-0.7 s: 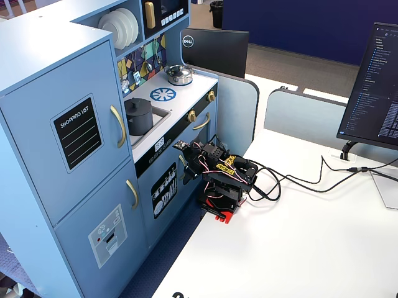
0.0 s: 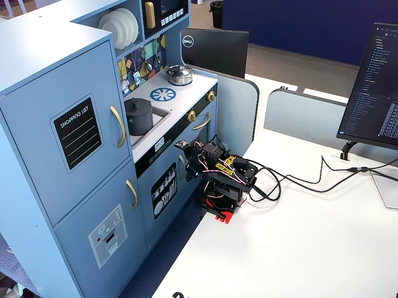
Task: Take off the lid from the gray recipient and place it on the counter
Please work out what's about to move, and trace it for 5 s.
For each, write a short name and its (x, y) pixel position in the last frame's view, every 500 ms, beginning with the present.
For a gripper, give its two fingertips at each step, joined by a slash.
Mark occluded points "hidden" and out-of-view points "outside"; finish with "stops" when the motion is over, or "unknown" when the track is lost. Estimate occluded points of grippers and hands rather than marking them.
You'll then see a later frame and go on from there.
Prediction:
gray round lid: (137, 106) (137, 106) (137, 106) (137, 106) (137, 106) (137, 106) (137, 102) (137, 99) (142, 93) (165, 84) (177, 87)
black robot gripper: (186, 183)/(185, 180) (168, 147)/(172, 143) (150, 112)/(158, 106) (138, 112)/(148, 104) (133, 109)/(144, 101) (129, 109)/(139, 101) (130, 104)/(138, 97) (131, 99)/(137, 94) (137, 92)/(141, 88) (161, 83)/(165, 80) (173, 86)/(177, 83)

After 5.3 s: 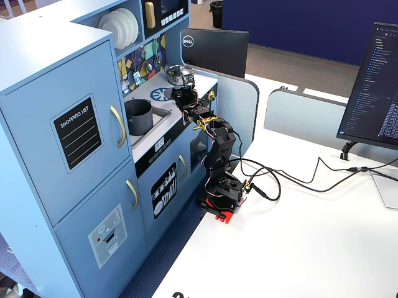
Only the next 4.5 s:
gray round lid: (177, 93) (175, 99) stops
black robot gripper: (172, 92)/(177, 90) (170, 98)/(175, 96) (168, 99)/(176, 97) (165, 99)/(177, 96) (164, 98)/(180, 95) (169, 101)/(184, 98) (178, 151)/(182, 147) (182, 181)/(181, 179) (185, 184)/(184, 182) (185, 184)/(185, 181)

